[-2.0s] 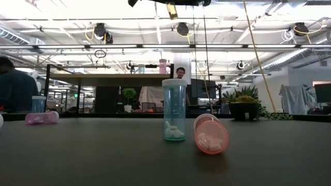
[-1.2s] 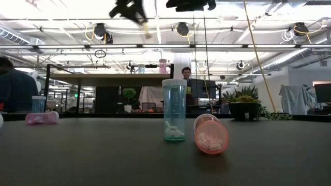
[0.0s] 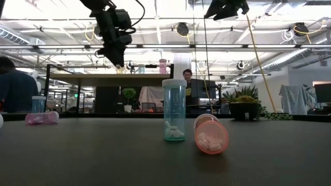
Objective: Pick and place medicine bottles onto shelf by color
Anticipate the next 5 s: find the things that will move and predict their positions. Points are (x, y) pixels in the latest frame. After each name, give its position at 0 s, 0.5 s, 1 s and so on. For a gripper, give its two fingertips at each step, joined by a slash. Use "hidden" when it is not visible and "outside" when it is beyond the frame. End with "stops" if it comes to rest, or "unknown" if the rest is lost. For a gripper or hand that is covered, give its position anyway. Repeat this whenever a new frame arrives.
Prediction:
yellow pill bottle: (119, 71) (118, 72) (115, 72) (117, 56) (137, 21) hidden hidden hidden hidden hidden hidden
left gripper: (117, 68)/(123, 66) (116, 68)/(122, 67) (111, 69)/(117, 68) (111, 52)/(117, 51) (130, 20)/(135, 17) outside outside outside outside outside outside
right gripper: (204, 17)/(213, 20) (204, 17)/(213, 20) (203, 16)/(213, 19) (189, 11)/(195, 18) (168, 10)/(170, 14) (164, 7)/(165, 8) (165, 3)/(166, 3) (166, 0)/(168, 0) (167, 0)/(168, 0) outside outside

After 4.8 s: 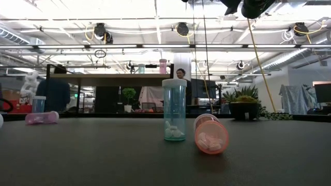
yellow pill bottle: hidden hidden hidden hidden hidden hidden hidden hidden (131, 43) (125, 54) (120, 65)
left gripper: outside outside outside outside outside outside outside outside (129, 39)/(134, 35) (123, 50)/(129, 48) (118, 61)/(124, 60)
right gripper: outside outside outside (171, 0)/(172, 0) (169, 0)/(171, 1) (173, 2)/(174, 3) (177, 2)/(178, 3) (181, 2)/(182, 3) (184, 1)/(185, 3) (187, 1)/(188, 2) (190, 0)/(191, 0)

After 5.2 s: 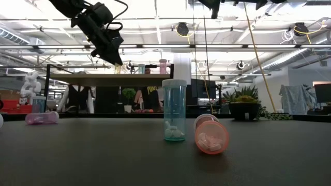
left gripper: (116, 66)/(122, 65) (114, 67)/(120, 66) (114, 67)/(120, 66) (113, 67)/(120, 66) (113, 67)/(120, 66) (112, 68)/(119, 67) (112, 68)/(120, 67) (112, 66)/(121, 63) (108, 38)/(115, 31) (100, 21)/(102, 7) (91, 23)/(89, 0)
right gripper: (191, 0)/(192, 0) (191, 0)/(193, 0) (193, 0)/(194, 0) (196, 0)/(197, 0) (198, 0)/(200, 0) (200, 0)/(202, 0) (200, 0)/(202, 0) (201, 0)/(202, 0) (201, 0)/(203, 0) (212, 0)/(213, 0) (230, 0)/(229, 4)

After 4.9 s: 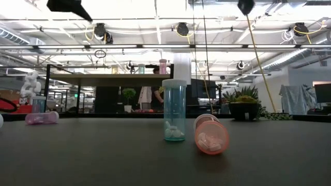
left gripper: (93, 21)/(90, 0) (85, 28)/(85, 0) (17, 4)/(16, 0) outside outside outside (49, 50)/(50, 14) (87, 49)/(86, 13) (155, 37)/(139, 0) (178, 0)/(165, 0) outside
right gripper: (225, 0)/(227, 0) (248, 0)/(241, 18) (235, 0)/(228, 9) outside outside outside (173, 13)/(178, 28) (213, 36)/(216, 50) (231, 34)/(236, 51) outside outside

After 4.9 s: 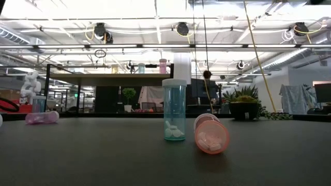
left gripper: outside outside outside outside (330, 23)/(330, 0) (317, 22)/(323, 0) (300, 22)/(312, 0) (283, 21)/(302, 0) (275, 18)/(294, 0) (269, 14)/(286, 0) (263, 13)/(278, 0)

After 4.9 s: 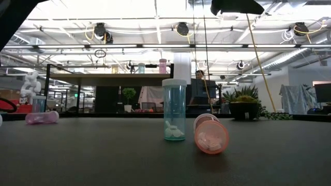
left gripper: (264, 11)/(279, 0) (259, 18)/(272, 0) (248, 23)/(263, 1) (237, 26)/(254, 3) outside outside outside outside outside outside outside

